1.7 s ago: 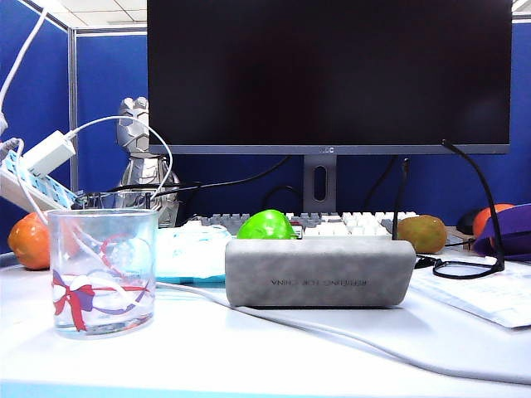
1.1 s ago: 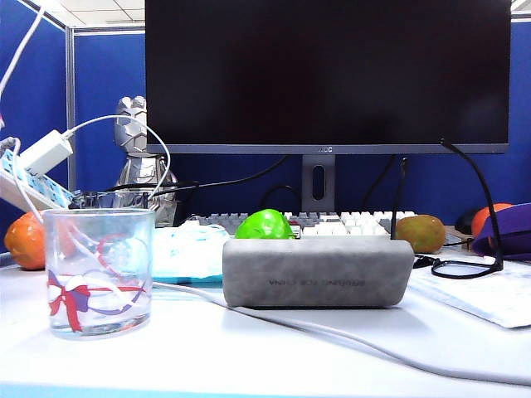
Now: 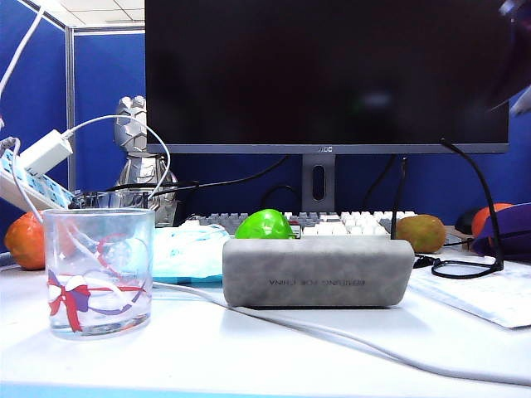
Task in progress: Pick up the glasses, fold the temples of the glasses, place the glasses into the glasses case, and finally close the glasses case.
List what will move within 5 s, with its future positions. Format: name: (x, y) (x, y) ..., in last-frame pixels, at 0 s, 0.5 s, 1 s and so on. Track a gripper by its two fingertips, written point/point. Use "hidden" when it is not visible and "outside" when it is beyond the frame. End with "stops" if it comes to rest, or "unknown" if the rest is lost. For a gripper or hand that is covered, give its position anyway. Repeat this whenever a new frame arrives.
black-framed glasses: (451, 231) (451, 231) (434, 187) (394, 88) hidden hidden hidden hidden hidden hidden hidden
robot's right gripper: (485, 107)/(513, 113) (458, 176)/(484, 177) (463, 190)/(465, 190) (425, 50)/(427, 51) outside outside outside outside stops

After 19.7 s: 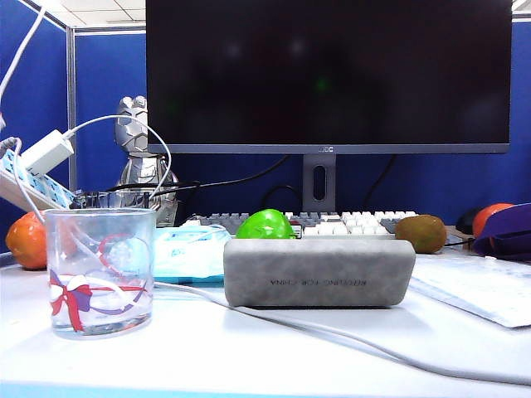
black-framed glasses: hidden hidden hidden hidden hidden hidden hidden hidden hidden (302, 79) (322, 163)
robot's left gripper: outside outside outside outside outside outside outside outside outside outside (220, 72)/(222, 69)
robot's right gripper: outside outside outside outside outside outside outside outside outside (302, 53)/(305, 55) (323, 173)/(325, 173)

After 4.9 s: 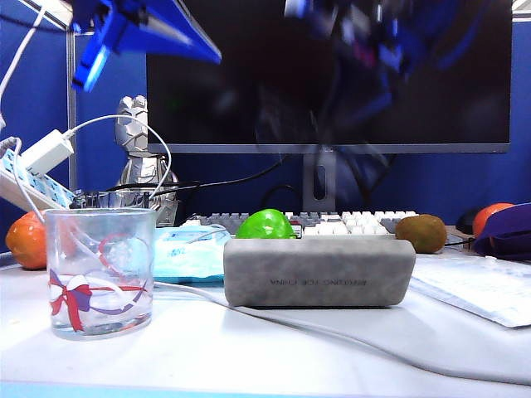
black-framed glasses: (321, 147) (325, 201) (324, 230) (318, 246) (317, 258) hidden hidden hidden hidden hidden hidden
grey glasses case: (319, 272) (319, 272) (319, 272) (322, 273) (327, 274) (329, 273) (330, 273) (330, 273) (331, 273) (333, 274) (334, 275)
robot's left gripper: (218, 63)/(220, 60) (220, 72)/(222, 69) (220, 73)/(222, 70) (220, 73)/(222, 70) (220, 73)/(222, 70) (220, 74)/(222, 71) (229, 94)/(231, 91) (311, 176)/(314, 172) (325, 248)/(328, 245) (315, 255)/(319, 253) (313, 256)/(316, 253)
robot's right gripper: (318, 140)/(320, 141) (326, 206)/(327, 205) (327, 233)/(328, 232) (325, 246)/(325, 245) (326, 253)/(326, 250) (334, 253)/(331, 239) (328, 160)/(335, 154) (317, 214)/(317, 214) (323, 225)/(324, 225) (332, 240)/(333, 240) (333, 242)/(334, 242)

